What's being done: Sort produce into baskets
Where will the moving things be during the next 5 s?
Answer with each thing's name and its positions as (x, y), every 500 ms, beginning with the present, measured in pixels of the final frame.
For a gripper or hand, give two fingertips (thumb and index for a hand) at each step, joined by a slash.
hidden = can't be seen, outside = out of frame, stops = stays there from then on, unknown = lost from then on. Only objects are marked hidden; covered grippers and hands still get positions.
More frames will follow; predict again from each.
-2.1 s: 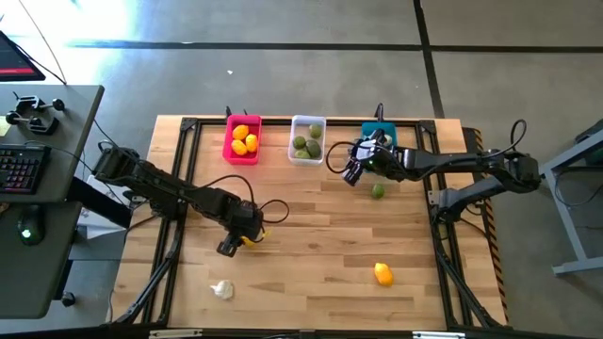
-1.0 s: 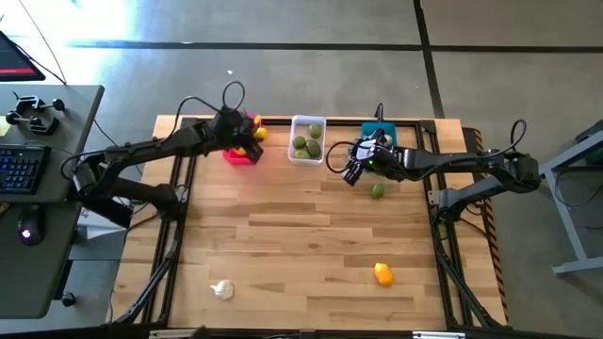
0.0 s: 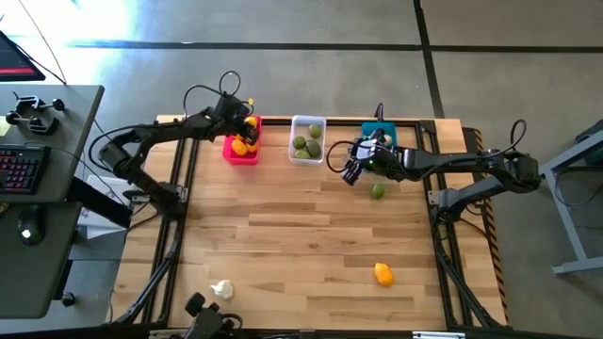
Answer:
robot's left gripper: (247, 124)/(251, 126) (246, 120)/(254, 125) (257, 124)/(260, 126) (272, 133)/(272, 133) (275, 147)/(275, 147) (273, 148)/(273, 148) (273, 149)/(273, 149) (275, 155)/(275, 155) (272, 160)/(272, 160) stops
robot's right gripper: (342, 157)/(350, 147) (342, 157)/(350, 147) (342, 156)/(350, 146) (341, 148)/(341, 147) (325, 158)/(325, 158) (331, 172)/(331, 172) (347, 184)/(347, 184) (360, 200)/(363, 194) (370, 200)/(378, 191) (376, 189)/(386, 183) (373, 188)/(385, 183)

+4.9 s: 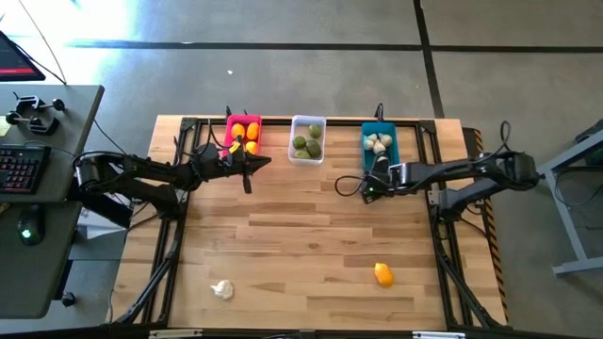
green lime: hidden (375, 192) (343, 170) (308, 133) (302, 131) stops
robot's right gripper: (373, 188)/(384, 184) (374, 191)/(383, 187) (335, 182)/(339, 179) (306, 137)/(310, 134) (301, 127)/(306, 123) (299, 130)/(308, 122) (298, 130)/(299, 129) (331, 170)/(331, 170) (365, 230)/(365, 230) (383, 272)/(392, 267) (378, 284)/(392, 275)

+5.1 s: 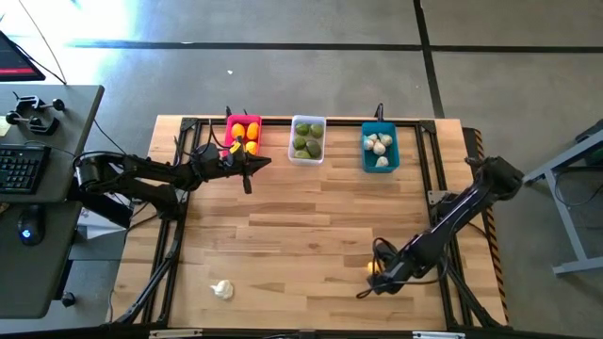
yellow lemon: (376, 270) (375, 270) (349, 240) (323, 210) (305, 189) (305, 190) (304, 187) (288, 164) (248, 133) (245, 134) (243, 138)
robot's left gripper: (272, 161)/(272, 161) (272, 161)/(272, 161) (275, 179)/(275, 179) (285, 186)/(283, 193) (297, 177)/(295, 193) (305, 182)/(303, 198) (306, 186)/(304, 196) (292, 157)/(293, 166) (243, 126)/(249, 130) (244, 130)/(250, 133) (242, 125)/(253, 131)
robot's right gripper: (378, 285)/(392, 275) (375, 280)/(385, 269) (349, 257)/(353, 248) (306, 203)/(309, 192) (302, 196)/(304, 184) (301, 195)/(303, 183) (301, 197)/(304, 181) (304, 195)/(310, 174) stops

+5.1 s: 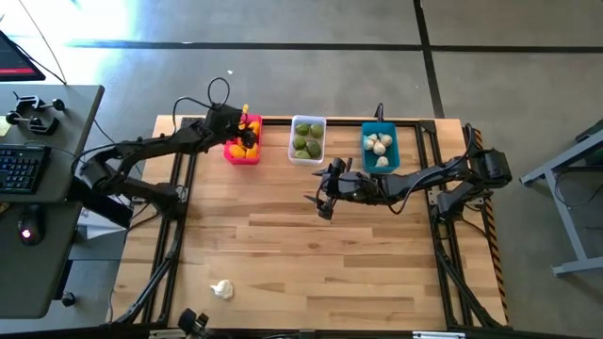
white garlic bulb: (222, 289) (222, 289) (222, 289) (222, 289) (223, 289) (230, 283) (248, 268) (269, 230) (282, 185) (301, 162) (322, 145)
robot's left gripper: (242, 122)/(253, 129) (263, 155)/(265, 161) (253, 227)/(253, 227) (223, 273)/(221, 279) (211, 283)/(208, 299) (216, 284)/(215, 294) (235, 276)/(235, 276) (272, 242)/(272, 242) (290, 192)/(290, 192) (291, 181)/(291, 181) (291, 175)/(291, 180)
robot's right gripper: (306, 195)/(312, 175) (308, 194)/(313, 179) (310, 193)/(311, 187) (304, 227)/(304, 226) (306, 234)/(306, 234) (305, 234)/(305, 234) (304, 233)/(304, 233) (306, 214)/(306, 214) (296, 188)/(299, 179) (283, 181)/(289, 163) (287, 165)/(291, 155)

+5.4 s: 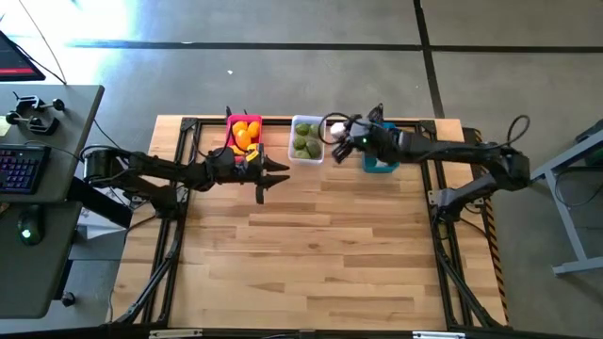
white garlic bulb: (338, 131) (357, 140) (369, 149) (371, 153) stops
robot's left gripper: (290, 170)/(290, 177) (289, 164)/(289, 165) (287, 158)/(287, 158) (277, 151)/(277, 151) (269, 148)/(269, 148) (260, 147)/(260, 147) (249, 151)/(249, 151) (247, 161)/(247, 161) (234, 160)/(234, 160) stops
robot's right gripper: (333, 135)/(341, 127) (364, 140)/(374, 136) (372, 149)/(381, 146) (373, 152)/(389, 146) (377, 151)/(379, 151) (376, 154)/(376, 154) (366, 155)/(366, 155) (365, 167)/(365, 167) (372, 174)/(372, 174) (381, 176)/(381, 176) (383, 167)/(383, 167)

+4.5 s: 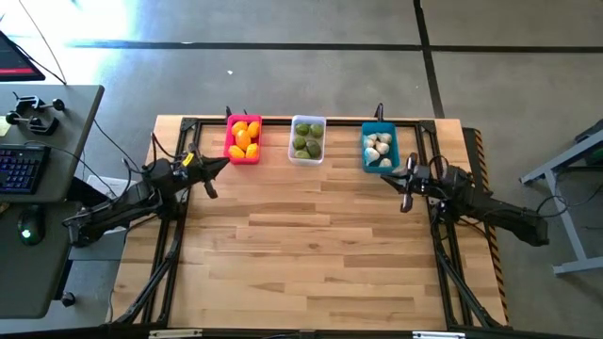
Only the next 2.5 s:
human hand: outside outside outside outside (31, 285)/(18, 259) (53, 232)/(36, 208)
robot's right gripper: (381, 176)/(381, 176) (384, 167)/(384, 167) stops

